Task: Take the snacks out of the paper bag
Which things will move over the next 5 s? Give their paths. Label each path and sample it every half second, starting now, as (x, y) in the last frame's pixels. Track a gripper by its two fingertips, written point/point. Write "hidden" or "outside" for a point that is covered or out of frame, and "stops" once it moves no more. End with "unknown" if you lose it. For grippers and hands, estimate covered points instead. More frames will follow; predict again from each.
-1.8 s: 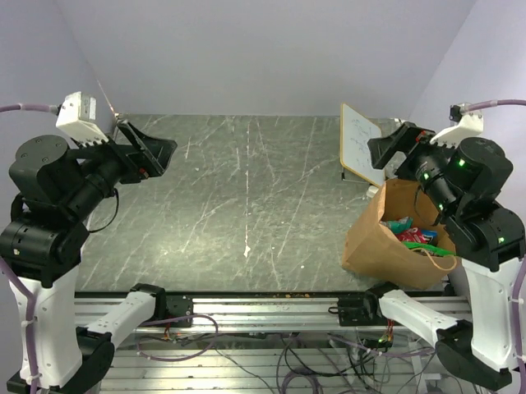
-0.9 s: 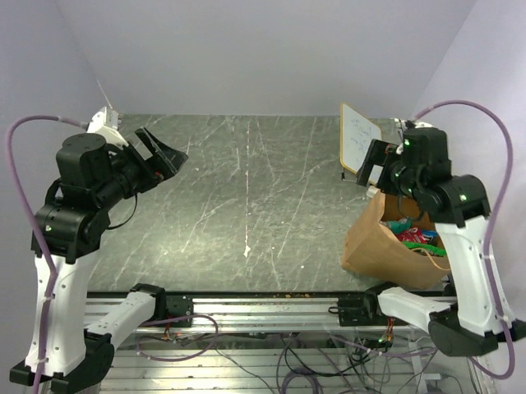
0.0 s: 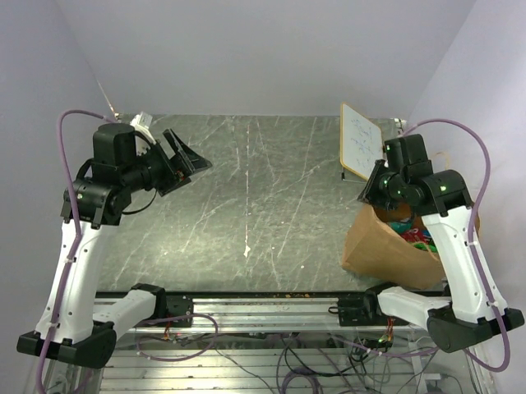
brown paper bag: (407, 234) (393, 231) (319, 219) (282, 209) (282, 207) (282, 207) (282, 207) (282, 205) (260, 191) (236, 175) (219, 170)
green Chuba cassava chips bag: (427, 250) hidden (291, 221) (290, 222) (290, 222) (290, 222) (290, 222) (291, 222) (272, 207) (251, 191) (231, 194)
robot's left gripper: (191, 178)/(211, 164) (192, 181)/(211, 167) (186, 190)/(206, 176) (181, 193)/(201, 178) (221, 158)/(240, 145) (265, 147)/(280, 137) (284, 142)/(290, 139) (285, 132)/(285, 132) (248, 113)/(248, 113) (214, 103)/(214, 103) (198, 93)/(198, 93)
robot's right gripper: (360, 198)/(365, 200) (348, 197)/(349, 197) (252, 195)/(254, 195) (224, 193)/(243, 190) (272, 177)/(306, 168) (286, 165)/(323, 154) (304, 160)/(343, 151) (301, 165)/(339, 153) (267, 174)/(301, 158) (268, 173)/(297, 163) (258, 186)/(281, 178)

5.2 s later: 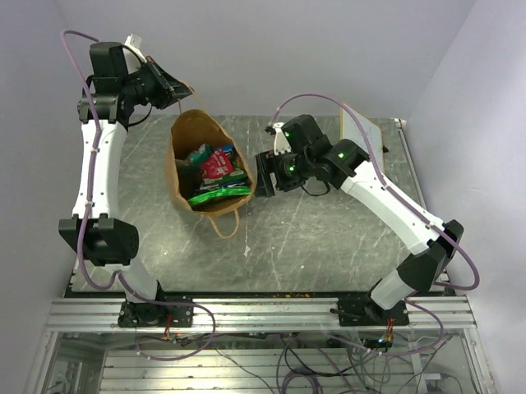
brown paper bag: (210, 167) (205, 182) (215, 187) (221, 190) (223, 191) (220, 190) (215, 195) (213, 204) (213, 216) (211, 222) (210, 222)
green Chuba cassava chips bag: (219, 195) (210, 208) (233, 210) (240, 213) (244, 215) (239, 213) (231, 218) (227, 227) (227, 237) (228, 242) (225, 245)
blue sea salt and vinegar snack bag: (220, 185) (213, 198) (227, 200) (232, 204) (236, 206) hidden hidden hidden hidden hidden hidden
robot's left gripper: (194, 90)/(194, 90) (195, 108)/(195, 108) (207, 115)/(207, 115) (208, 125)/(208, 125) (211, 138)/(211, 138) (203, 137)/(203, 137) (186, 140)/(186, 140) (185, 163)/(185, 163) (175, 166)/(175, 166) (174, 168)/(174, 168) (179, 164)/(179, 164)
robot's right gripper: (256, 194)/(275, 187) (253, 196)/(270, 187) (237, 208)/(244, 186) (248, 214)/(243, 195) (245, 218)/(239, 201) (213, 220)/(210, 210) (180, 227)/(177, 217) (188, 231)/(183, 216) (181, 240)/(176, 224) (204, 245)/(196, 229) (231, 252)/(222, 238)

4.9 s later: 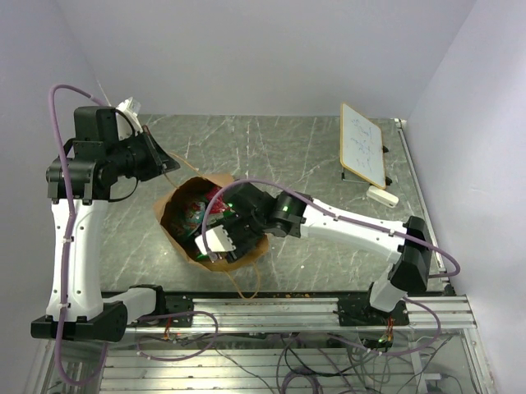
brown paper bag: (210, 222) (210, 221) (209, 217) (197, 196) (196, 196) (199, 197) (195, 192) (196, 189) (200, 192) (206, 200) (196, 190)
green Chuba cassava chips bag: (225, 245) (225, 244) (222, 237) (201, 219) (197, 207) (202, 192) (212, 131) (261, 93) (282, 106) (278, 183) (272, 209)
blue sea salt and vinegar snack bag: hidden hidden hidden hidden hidden hidden (205, 216) (207, 216) (209, 221) (212, 228) (209, 217)
robot's left gripper: (179, 164)/(179, 164) (180, 163)/(180, 163) (179, 162)/(179, 162) (178, 155)/(178, 155) (177, 151)/(177, 151) (176, 149)/(176, 149) (178, 147)/(178, 147) (177, 145)/(177, 145) (176, 143)/(176, 143) (173, 139)/(173, 139) (178, 150)/(178, 150)
robot's right gripper: (229, 252)/(220, 237) (229, 247)/(224, 238) (219, 238)/(218, 236) (200, 213)/(200, 211) (195, 194)/(194, 192) (204, 160)/(204, 159) (237, 101)/(238, 99) (301, 66)/(303, 65) (300, 100)/(301, 99) (280, 202)/(280, 200) (278, 243)/(278, 236)

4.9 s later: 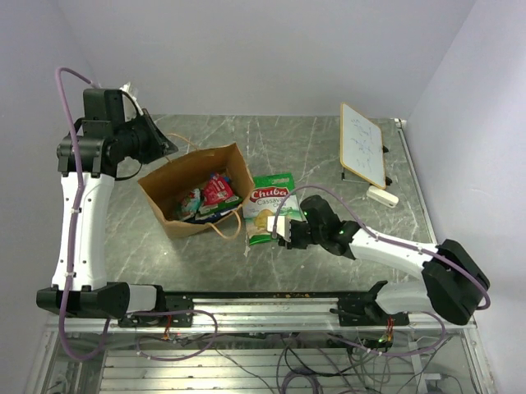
brown paper bag: (196, 190) (198, 193) (210, 210) (210, 220) (210, 220) (210, 221) (210, 222) (210, 219) (208, 213) (206, 206) (205, 206)
blue sea salt and vinegar snack bag: (210, 218) (210, 218) (213, 232) (214, 239) (214, 239) hidden hidden hidden (208, 226) (202, 221) (203, 213)
robot's left gripper: (177, 148)/(177, 148) (183, 150)/(183, 150) (192, 156)/(192, 156) (196, 154)/(196, 154) (197, 154)/(197, 154) (198, 155)/(198, 155) (199, 156)/(199, 156) (196, 160)/(196, 160) (191, 156)/(191, 156) (184, 152)/(184, 152) (183, 152)/(183, 152)
robot's right gripper: (278, 241)/(279, 235) (277, 245)/(280, 228) (262, 183)/(266, 160) (224, 236)/(217, 214) (228, 248)/(221, 233) (226, 250)/(220, 237) (230, 244)/(226, 231) (223, 230)/(222, 229) (215, 214)/(215, 213) (215, 196)/(215, 195) (212, 181)/(212, 179)

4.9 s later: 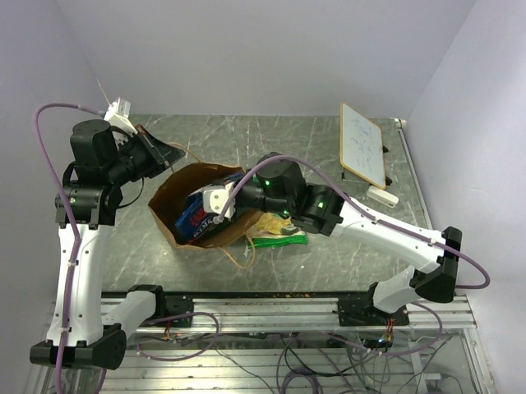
brown paper bag: (205, 205) (208, 210) (210, 218) (210, 221) (210, 222) (209, 218) (208, 212) (202, 202) (201, 200) (204, 203) (205, 205)
blue sea salt and vinegar snack bag: (204, 213) (201, 218) (203, 226) (207, 230) (210, 231) (208, 230) (208, 219) (223, 178) (243, 149) (255, 159) (265, 177)
robot's right gripper: (213, 184)/(213, 182) (208, 178)/(208, 177) (223, 208)/(221, 193) (228, 218)/(224, 200) (231, 223)/(226, 208) (224, 224)/(223, 223) (215, 198)/(215, 197) (229, 152)/(230, 150) (295, 93)/(295, 92) (280, 146)/(280, 145) (277, 167)/(277, 167)

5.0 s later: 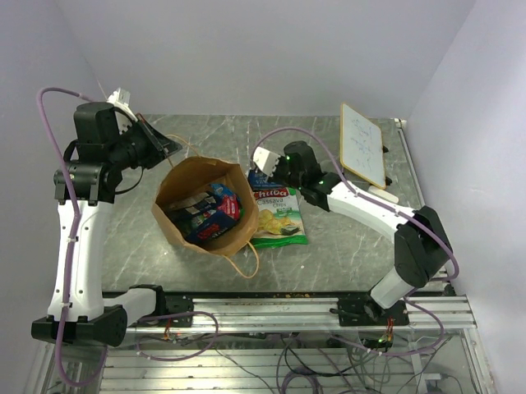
brown paper bag: (205, 205) (204, 204) (203, 202) (204, 204) (205, 207) (205, 208) (205, 209) (208, 212) (209, 216) stops
blue sea salt and vinegar snack bag: (265, 177) (270, 189) (275, 196) (275, 199) (275, 202) (277, 204) stops
robot's left gripper: (181, 146)/(181, 146) (180, 148)/(180, 148) (180, 149)/(180, 149) (177, 152)/(177, 152) (177, 157)/(177, 157) (182, 162)/(182, 162) (188, 167)/(188, 167) (195, 169)/(195, 169) (196, 170)/(196, 170) (196, 173)/(196, 173) (196, 177)/(196, 177)
robot's right gripper: (277, 168)/(277, 167) (283, 208)/(284, 207) (276, 216)/(277, 213) (274, 222)/(275, 218) (271, 227)/(272, 218) (267, 237)/(274, 213) (272, 233)/(284, 210) (274, 201)/(286, 171) (230, 227)/(222, 191) (219, 243)/(204, 217) (208, 247)/(194, 230)

